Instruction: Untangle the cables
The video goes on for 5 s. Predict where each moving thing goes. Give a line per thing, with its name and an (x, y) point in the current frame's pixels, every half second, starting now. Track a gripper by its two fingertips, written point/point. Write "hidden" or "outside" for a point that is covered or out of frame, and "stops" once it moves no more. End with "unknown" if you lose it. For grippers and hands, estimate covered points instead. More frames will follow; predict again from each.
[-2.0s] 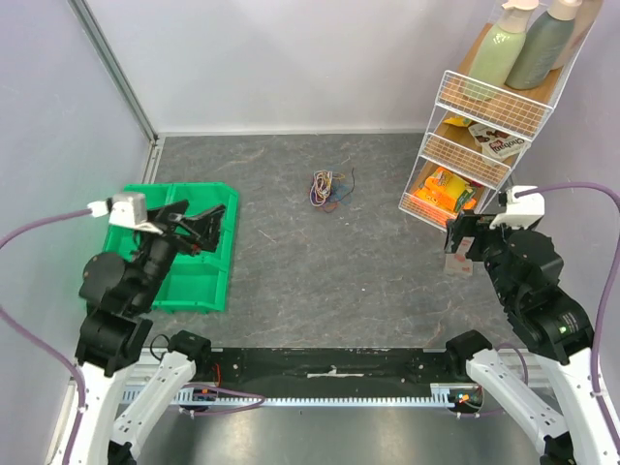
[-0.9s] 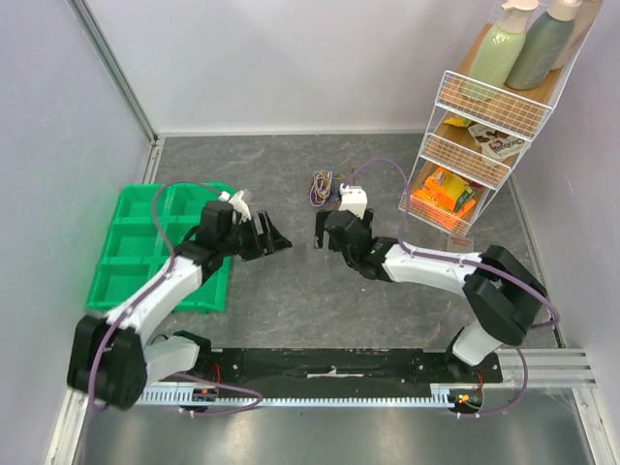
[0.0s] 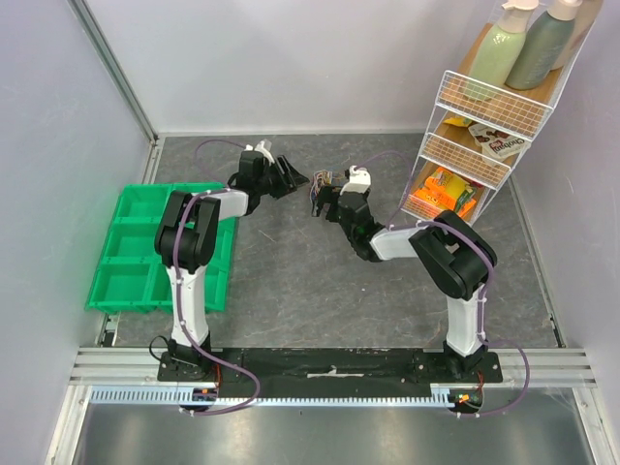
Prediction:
orange cable: (330, 195) (323, 195) (309, 206) (290, 218) (250, 223) (258, 208) (228, 174) (213, 185) (204, 181) (212, 201) (213, 202)
white cable: (321, 189) (319, 192) (310, 204) (303, 213) (303, 213) (305, 214) (308, 213) (309, 212) stops
yellow cable: (325, 183) (321, 188) (308, 197) (301, 203) (303, 203) (304, 203) stops
purple cable: (322, 197) (319, 198) (314, 208) (307, 217) (307, 217) (309, 219) (311, 217) (312, 216) (312, 216) (314, 216) (317, 218)
black cable: (340, 185) hidden (309, 191) (303, 197) (304, 197) (305, 196) (306, 195) (306, 195) (306, 195) (308, 196) (311, 197)
robot's left gripper: (297, 188)/(308, 181) (306, 187)/(306, 187) (298, 215)/(298, 215) (280, 212)/(280, 212) (226, 204)/(226, 204) (230, 198)/(230, 198) (200, 157)/(200, 157) (191, 160)/(191, 160) (183, 169)/(183, 169) (198, 195)/(198, 195) (192, 194)/(209, 175)
robot's right gripper: (316, 198)/(342, 199) (310, 181)/(336, 183) (307, 196)/(330, 197) (303, 210)/(318, 210) (307, 209)/(321, 210) stops

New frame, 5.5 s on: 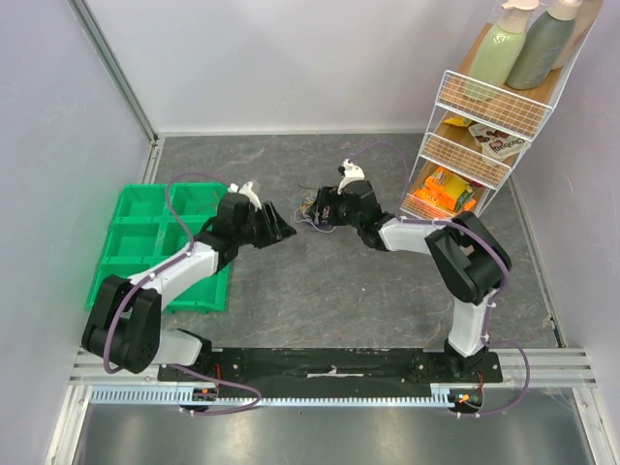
blue cable: (312, 211) (312, 211) (312, 211) (309, 210) (287, 195) (252, 196) (230, 222) (235, 244) (225, 217) (210, 187) (193, 173)
white cable: (314, 217) (315, 218) (315, 218) (314, 218) (323, 213) (330, 210) stops
yellow cable: (311, 206) (311, 208) (311, 210) (312, 209) (322, 202) (329, 201) stops
purple cable: (321, 220) (322, 221) (322, 222) (319, 221) (325, 216) (332, 213) stops
black cable: (313, 199) (313, 199) (314, 200) (315, 199) (323, 199) (333, 201) (337, 203) stops
robot's left gripper: (283, 234)/(294, 230) (289, 203)/(299, 197) (294, 209)/(300, 203) (298, 204)/(298, 204) (262, 167)/(262, 167) (186, 178)/(186, 178) (137, 179)/(137, 179) (173, 160)/(173, 160) (174, 142)/(174, 142) (147, 112)/(147, 112) (118, 88)/(118, 88)
robot's right gripper: (310, 211)/(332, 209) (315, 206)/(333, 202) (306, 206)/(322, 202) (310, 205)/(318, 203) (327, 200)/(327, 200) (340, 197)/(340, 197) stops

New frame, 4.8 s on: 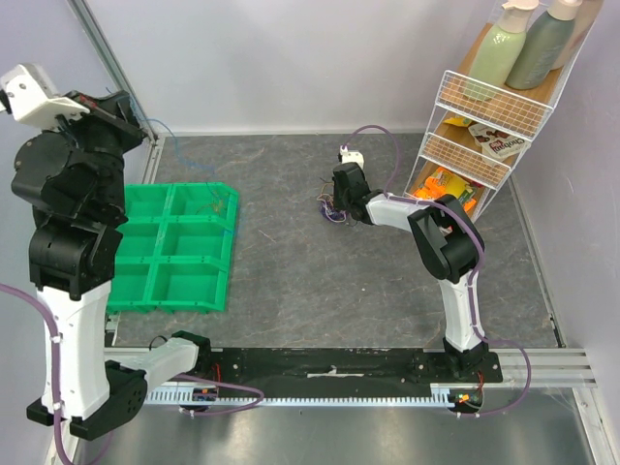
blue cable: (195, 168) (196, 190) (201, 211) (205, 227) (212, 208) (223, 220) (232, 238) (236, 237) (239, 236) (243, 237) (244, 237)
robot's left gripper: (125, 90)/(125, 90) (133, 107)/(133, 107) (131, 113)/(131, 113) (117, 163)/(117, 163) (160, 128)/(160, 128) (133, 151)/(133, 151) (140, 215)/(140, 215) (166, 215)/(166, 215) (173, 235)/(194, 215) (241, 232)/(258, 228) (246, 226)/(258, 223)

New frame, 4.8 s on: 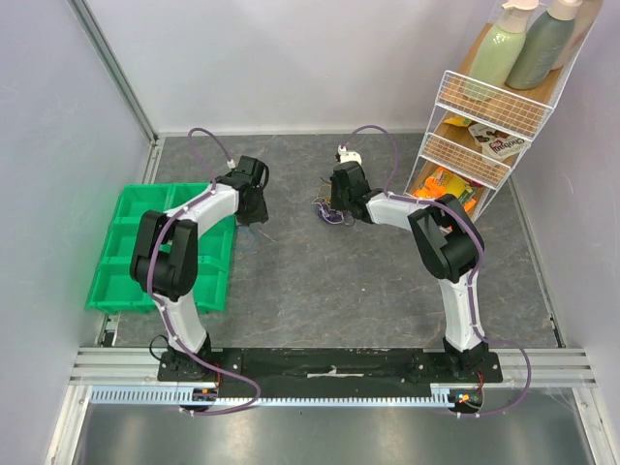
blue cable: (244, 237) (244, 237) (243, 237) (232, 231) (201, 244) (196, 242) (194, 243) (194, 244) (194, 244) (194, 244) hidden
white cable: (329, 212) (329, 212) (329, 212) (329, 212) (329, 212) (329, 212) (328, 212) (328, 213) (324, 217) (324, 232) (327, 232)
yellow cable: (326, 201) (326, 202) (325, 202) (325, 202) (325, 202) (325, 202) (325, 202) (324, 203) (324, 208) (324, 221) (324, 222)
purple cable: (330, 214) (329, 214) (329, 214) (329, 214) (329, 214) (329, 215) (328, 215) (328, 216) (325, 219) (325, 233) (327, 234)
black cable: (338, 204) (338, 204) (338, 204) (338, 204) (338, 204) (338, 204) (338, 204) (338, 205) (335, 208) (332, 220) (332, 220)
robot's left gripper: (249, 224)/(261, 221) (243, 234)/(256, 230) (252, 231)/(252, 231) (228, 206)/(228, 206) (203, 231)/(203, 231) (202, 234)/(211, 216) (199, 234)/(205, 221) (193, 245)/(197, 238) (197, 226)/(213, 203) (293, 233)/(305, 228) (309, 235)/(315, 230)
robot's right gripper: (334, 200)/(337, 199) (332, 200)/(336, 199) (332, 200)/(336, 199) (332, 200)/(336, 199) (332, 200)/(335, 199) (332, 200)/(335, 200) (331, 200)/(334, 200) (331, 200)/(334, 200) (327, 202)/(333, 202) (316, 213)/(328, 210) (319, 205)/(331, 202)

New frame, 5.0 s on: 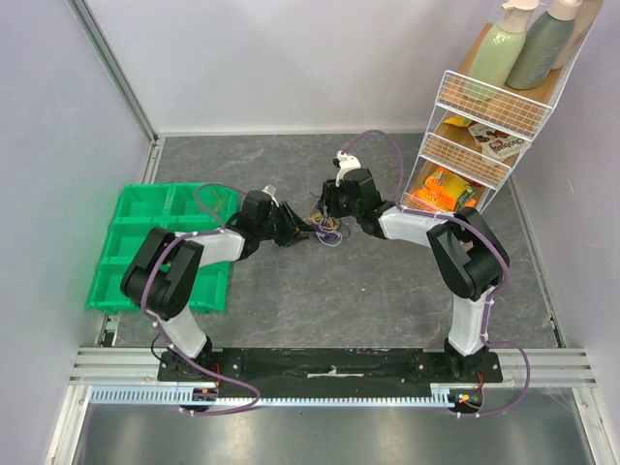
white cable: (327, 232) (327, 232) (327, 232) (327, 232) (327, 232) (323, 223) (319, 214) (305, 206) (315, 198) (328, 228) (337, 251)
yellow cable: (325, 222) (325, 222) (325, 222) (325, 222) (325, 222) (326, 221) (327, 220) (336, 215) (340, 220) (346, 255) (353, 272)
purple cable: (327, 234) (327, 234) (327, 234) (327, 234) (327, 234) (325, 230) (322, 225) (332, 219) (338, 223) (339, 259) (349, 281)
black cable: (332, 220) (332, 220) (332, 220) (332, 220) (332, 220) (332, 223) (331, 226) (341, 218) (345, 222) (349, 252) (356, 270)
robot's left gripper: (309, 236)/(315, 231) (311, 233)/(316, 225) (309, 230)/(312, 224) (311, 227)/(314, 223) (315, 226)/(315, 226) (313, 217)/(313, 217) (309, 188)/(309, 188) (248, 157)/(248, 157) (258, 183)/(275, 184) (294, 245)/(312, 244) (312, 264)/(324, 252)
robot's right gripper: (319, 205)/(331, 202) (321, 205)/(332, 203) (321, 205)/(332, 203) (321, 206)/(332, 203) (321, 206)/(332, 203) (313, 209)/(331, 204) (310, 213)/(326, 208) (322, 209)/(341, 204) (329, 214)/(336, 212) (329, 259)/(334, 257) (337, 275)/(342, 273)

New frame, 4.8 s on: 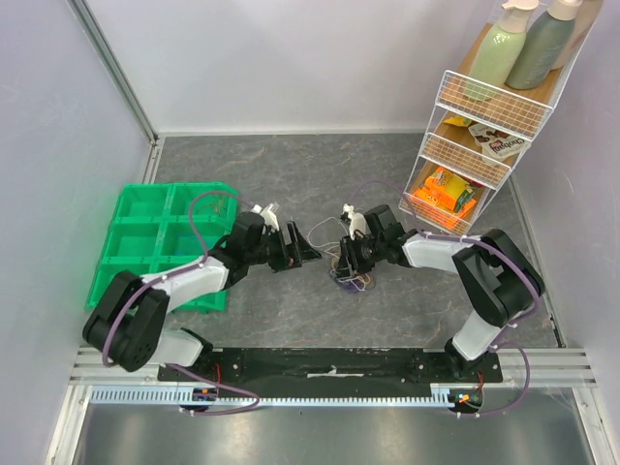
white cable: (336, 251) (340, 253) (345, 255) (350, 250) (314, 189) (306, 211) (306, 205) (291, 193) (259, 174) (214, 163) (209, 190)
yellow cable: (353, 272) (355, 273) (357, 274) (368, 274) (320, 243) (303, 258) (299, 268) (305, 271) (316, 264) (318, 259) (319, 259)
purple cable: (348, 280) (352, 282) (356, 284) (365, 278) (336, 254) (314, 269) (312, 277) (322, 278) (335, 272) stops
black cable: (356, 269) (358, 270) (361, 271) (371, 271) (350, 244) (335, 246) (326, 255) (322, 259) (329, 254) (333, 250) (333, 250)
robot's left gripper: (302, 263)/(320, 256) (324, 263)/(331, 246) (337, 255)/(341, 241) (332, 238)/(332, 238) (299, 171)/(299, 171) (289, 171)/(289, 171) (295, 173)/(295, 173) (259, 136)/(259, 136) (227, 127)/(227, 127) (166, 92)/(166, 92) (184, 133)/(184, 133)
robot's right gripper: (335, 276)/(340, 275) (342, 277)/(347, 275) (342, 275)/(348, 272) (349, 270)/(358, 267) (350, 267)/(370, 261) (327, 258)/(348, 241) (292, 260)/(305, 245) (309, 247)/(317, 244) (318, 252)/(333, 249) (321, 250)/(342, 247) (319, 252)/(341, 249)

